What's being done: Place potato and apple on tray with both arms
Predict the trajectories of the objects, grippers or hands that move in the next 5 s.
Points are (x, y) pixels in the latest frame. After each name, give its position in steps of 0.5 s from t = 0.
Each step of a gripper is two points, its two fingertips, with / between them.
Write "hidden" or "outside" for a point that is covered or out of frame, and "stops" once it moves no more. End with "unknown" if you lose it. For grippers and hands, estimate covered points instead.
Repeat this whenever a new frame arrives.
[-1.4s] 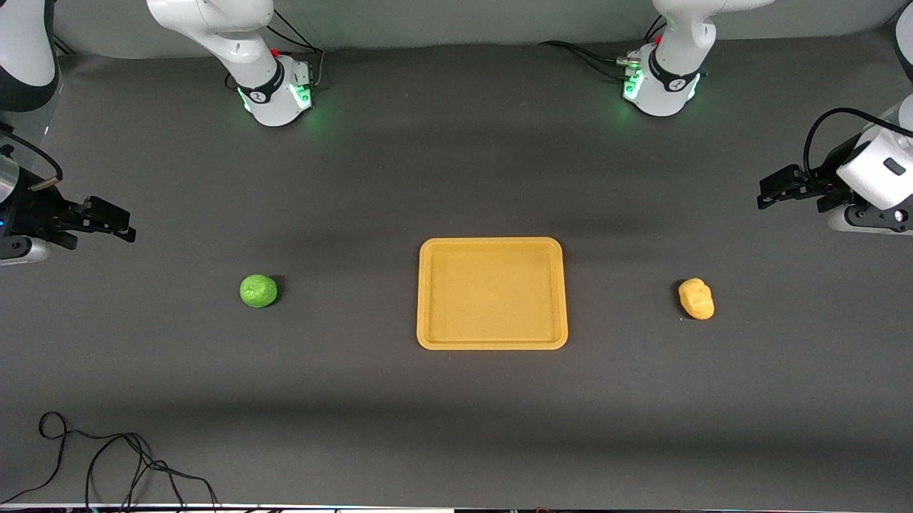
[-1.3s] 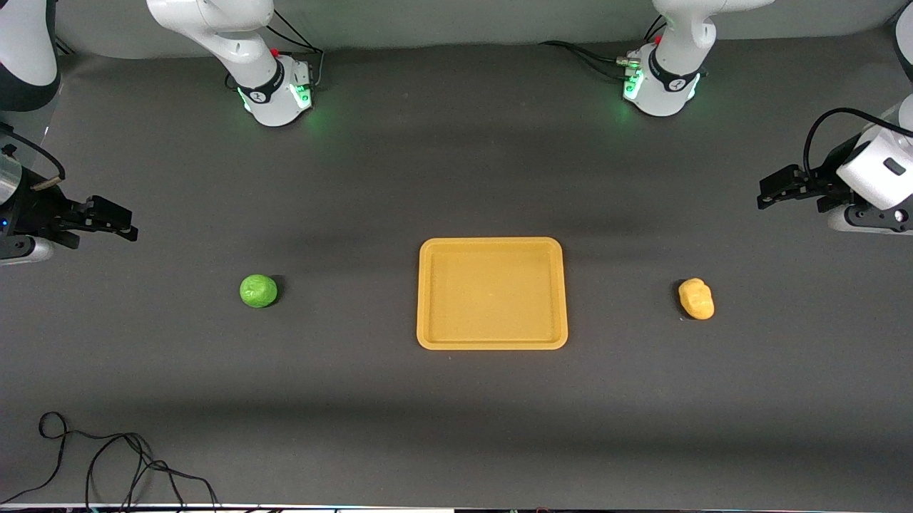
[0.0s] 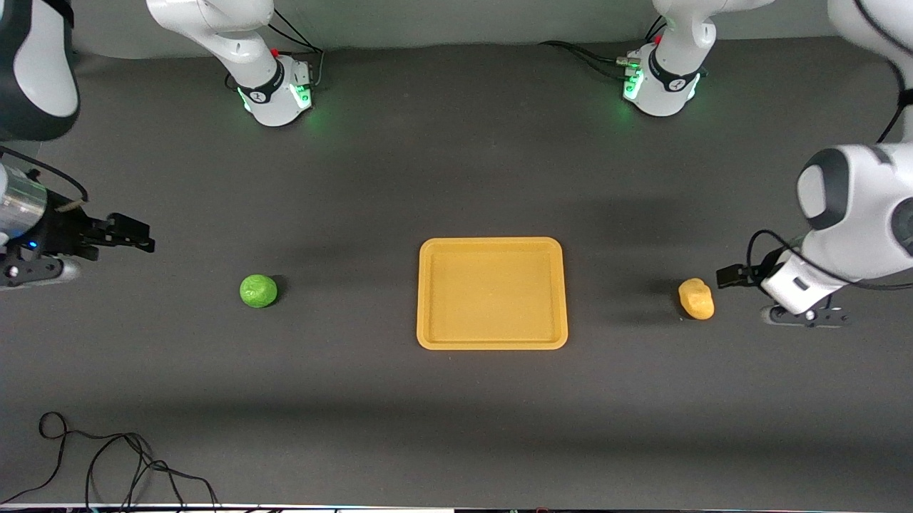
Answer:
green apple: (258, 291) (258, 291) (258, 291) (250, 291) (241, 292) (236, 292) (280, 292) (378, 306) (442, 310) (461, 306) (461, 306)
yellow potato: (696, 298) (696, 298) (696, 298) hidden hidden hidden hidden hidden hidden (541, 278) (541, 278)
robot's left gripper: (720, 285)/(765, 286) (688, 300)/(727, 302) (684, 297)/(717, 298) (691, 292)/(716, 293) (613, 260)/(640, 258) (538, 263)/(563, 261) (529, 273)/(553, 270) (525, 277)/(557, 274) (566, 280)/(609, 276) (701, 256)/(754, 258) (725, 247)/(778, 249)
robot's right gripper: (102, 256)/(153, 249) (170, 288)/(214, 282) (238, 290)/(276, 286) (235, 286)/(272, 283) (245, 290)/(275, 289) (216, 290)/(247, 288) (259, 287)/(291, 286) (367, 301)/(398, 307) (443, 304)/(470, 313) (446, 299)/(473, 308) (422, 291)/(460, 303)

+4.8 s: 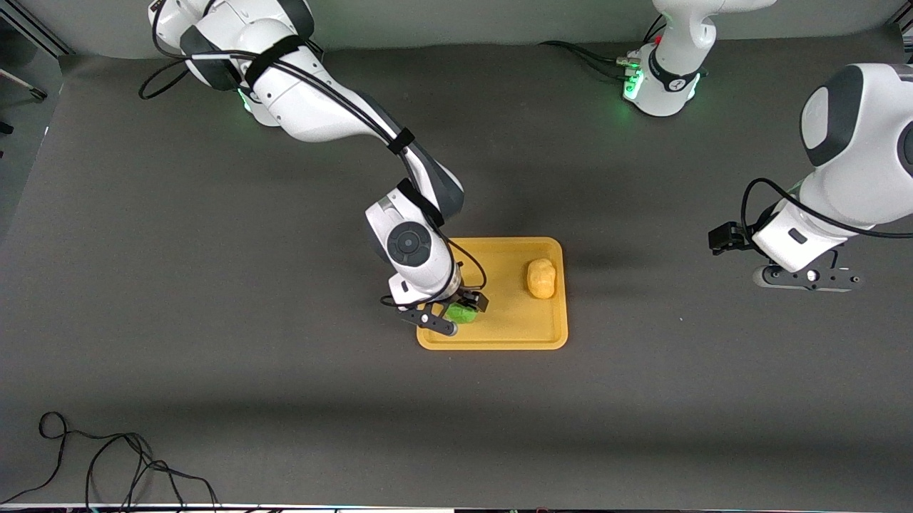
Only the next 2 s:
robot's left gripper: (717, 250)/(770, 252) (752, 234)/(810, 236) (761, 208)/(821, 209) stops
robot's right gripper: (441, 296)/(475, 307) (345, 302)/(388, 310) (235, 308)/(282, 313) (154, 271)/(204, 277) (115, 231)/(165, 239)

